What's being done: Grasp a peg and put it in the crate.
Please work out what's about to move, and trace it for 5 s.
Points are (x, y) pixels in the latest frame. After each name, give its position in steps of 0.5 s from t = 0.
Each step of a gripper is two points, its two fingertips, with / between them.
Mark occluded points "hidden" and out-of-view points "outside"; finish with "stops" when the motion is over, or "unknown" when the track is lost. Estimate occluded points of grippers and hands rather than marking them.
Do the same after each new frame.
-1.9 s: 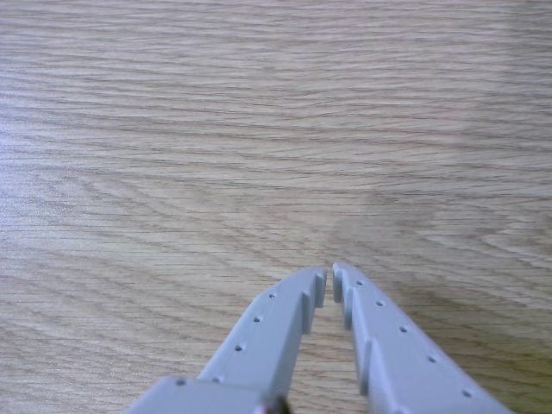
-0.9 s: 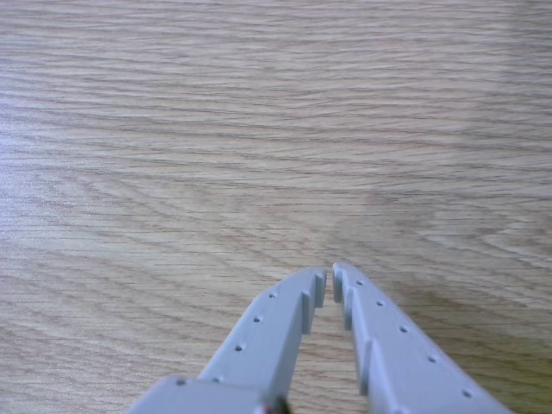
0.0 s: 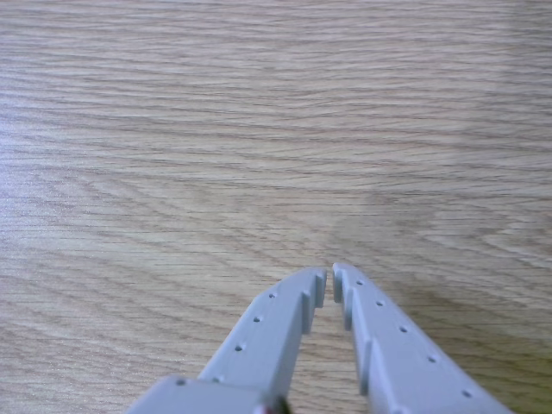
blue clothes peg: hidden hidden hidden hidden hidden hidden hidden hidden (329, 25) (325, 144) (321, 263)

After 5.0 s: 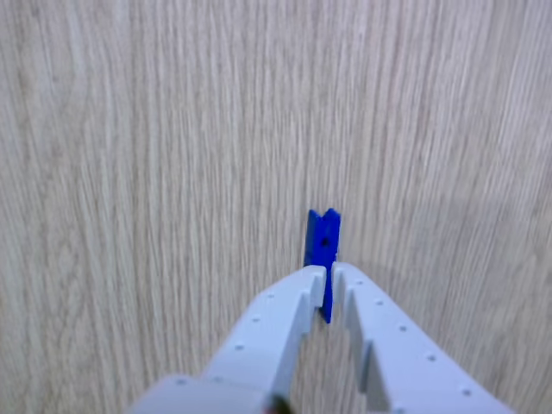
blue clothes peg: (321, 263) (317, 239) (307, 261) (312, 272) (317, 272) (317, 271) (317, 272) (317, 271) (317, 272) (339, 292) (355, 308)
white robot gripper: (323, 269)/(336, 266) (251, 263)/(336, 266) (255, 264)/(337, 266) (281, 266)/(338, 266) (296, 267)/(338, 266) (296, 267)/(338, 266) (297, 267)/(338, 267) (296, 267)/(337, 267) (296, 267)/(337, 267) (308, 269)/(337, 267) (318, 271)/(337, 267)

